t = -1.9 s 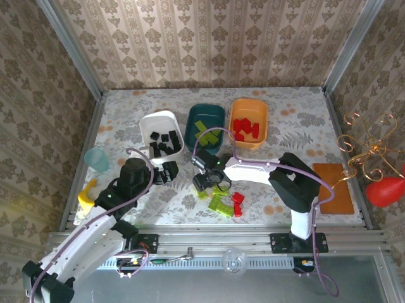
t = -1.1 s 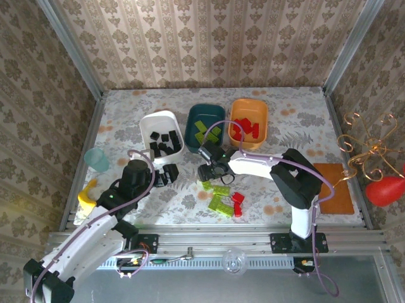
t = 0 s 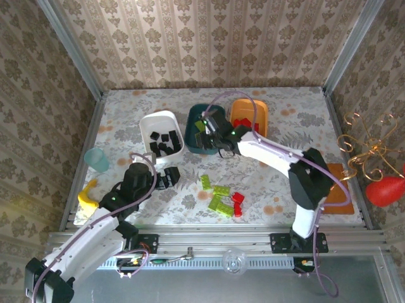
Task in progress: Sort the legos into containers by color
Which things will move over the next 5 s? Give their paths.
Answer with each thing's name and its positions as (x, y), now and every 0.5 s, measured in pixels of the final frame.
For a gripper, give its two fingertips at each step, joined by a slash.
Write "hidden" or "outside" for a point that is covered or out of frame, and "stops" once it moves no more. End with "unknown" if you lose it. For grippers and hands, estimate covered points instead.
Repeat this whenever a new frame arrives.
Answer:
green lego brick: (205, 182) (205, 182) (205, 182) hidden hidden hidden hidden (208, 142) stops
green lego brick: (215, 202) (215, 202) (215, 202) (215, 202) (215, 202) (215, 202) (215, 202) (215, 202) (215, 202) (213, 202) (201, 200)
robot's left gripper: (158, 173)/(177, 170) (162, 177)/(180, 175) (161, 176)/(180, 174) (160, 177)/(178, 174) (160, 177)/(178, 174) (160, 177)/(178, 174) (161, 178)/(179, 176) (171, 183)/(190, 184) (197, 182)/(213, 188) (201, 193)/(213, 200) (188, 192)/(199, 197)
robot's right gripper: (201, 140)/(207, 139) (196, 127)/(210, 125) (199, 165)/(214, 160) (201, 187)/(215, 181) (200, 184)/(206, 181) (202, 161)/(207, 159) (194, 124)/(208, 122) (206, 138)/(222, 136) (228, 166)/(245, 165) (234, 165)/(251, 164) (237, 165)/(254, 165)

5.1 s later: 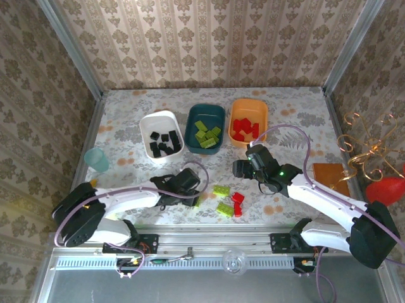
green lego brick: (198, 200) (196, 201) hidden hidden hidden (213, 120) (213, 120) (213, 120) (213, 120) hidden hidden
green lego brick: (225, 210) (225, 210) (225, 210) (225, 210) (225, 210) (225, 210) (225, 211) (223, 213) hidden hidden (211, 143)
robot's left gripper: (183, 192)/(194, 196) (189, 193)/(201, 198) (189, 194)/(196, 197) (196, 154)/(204, 156) (201, 126)/(211, 127) (199, 126)/(216, 127) (174, 155)/(194, 156) (165, 162)/(186, 162) (163, 170)/(182, 170) (169, 179)/(188, 179) (177, 184)/(195, 187)
robot's right gripper: (237, 165)/(254, 165) (237, 165)/(254, 164) (238, 165)/(255, 164) (238, 165)/(255, 164) (237, 172)/(254, 171) (223, 196)/(237, 189) (218, 212)/(229, 202) (218, 211)/(222, 206) (201, 167)/(207, 164) (199, 124)/(205, 123) (198, 125)/(213, 123)

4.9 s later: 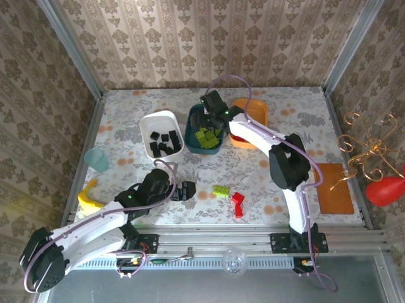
green lego brick: (221, 190) (221, 190) (221, 191) (222, 193) (223, 193) (224, 193) (223, 189) (217, 169) (215, 153) (213, 137) (212, 125)
robot's left gripper: (175, 183)/(193, 185) (200, 180)/(216, 186) (218, 176)/(230, 182) (216, 189)/(226, 193) (215, 186)/(228, 197) (213, 188)/(223, 200) (219, 191)/(224, 197) (209, 161)/(214, 165) (205, 125)/(211, 126) (203, 120)/(219, 123) (200, 146)/(220, 153)
robot's right gripper: (196, 121)/(210, 120) (218, 144)/(233, 143) (233, 149)/(249, 149) (239, 149)/(255, 150) (239, 150)/(254, 152) (239, 152)/(255, 153) (240, 151)/(256, 152) (241, 152)/(257, 153) (242, 154)/(258, 156) (236, 175)/(252, 175) (230, 196)/(245, 192)

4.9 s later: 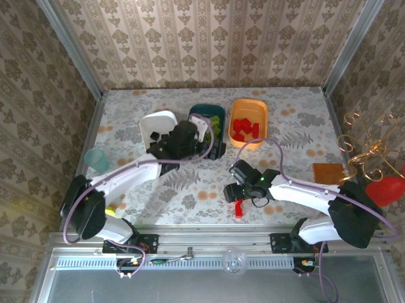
red lego brick: (237, 198) (238, 190) (240, 161) hidden hidden (256, 138) stops
red lego brick: (239, 211) (238, 212) (237, 213) (237, 213) (237, 213) (237, 213) hidden hidden hidden (251, 117) (251, 117)
robot's left gripper: (203, 137)/(223, 144) (188, 158)/(208, 164) (182, 169)/(203, 175) (179, 175)/(199, 179) (172, 174)/(192, 178) (162, 170)/(184, 174) (163, 171)/(185, 175) (163, 171)/(185, 175) (162, 172)/(184, 175) (160, 172)/(183, 176) (153, 160)/(177, 164)
robot's right gripper: (229, 194)/(244, 190) (233, 196)/(241, 194) (235, 154)/(242, 154) (247, 119)/(254, 120) (243, 122)/(259, 125) (234, 195)/(251, 191) (234, 217)/(244, 212) (233, 183)/(239, 181) (249, 121)/(254, 122) (248, 115)/(263, 120) (243, 129)/(265, 133)

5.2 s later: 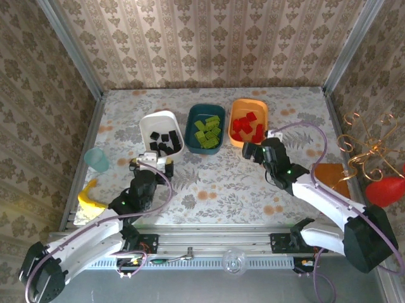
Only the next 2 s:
red wine glass: (387, 190) (387, 190) (387, 190) (387, 190) (368, 181)
robot's left gripper: (142, 157)/(167, 159) (106, 156)/(129, 150) (118, 149)/(140, 147) (118, 143)/(140, 141) (118, 145)/(140, 143)
robot's right gripper: (248, 144)/(271, 148) (255, 138)/(278, 142) (263, 138)/(287, 139) (276, 133)/(301, 136) (273, 141)/(295, 142)

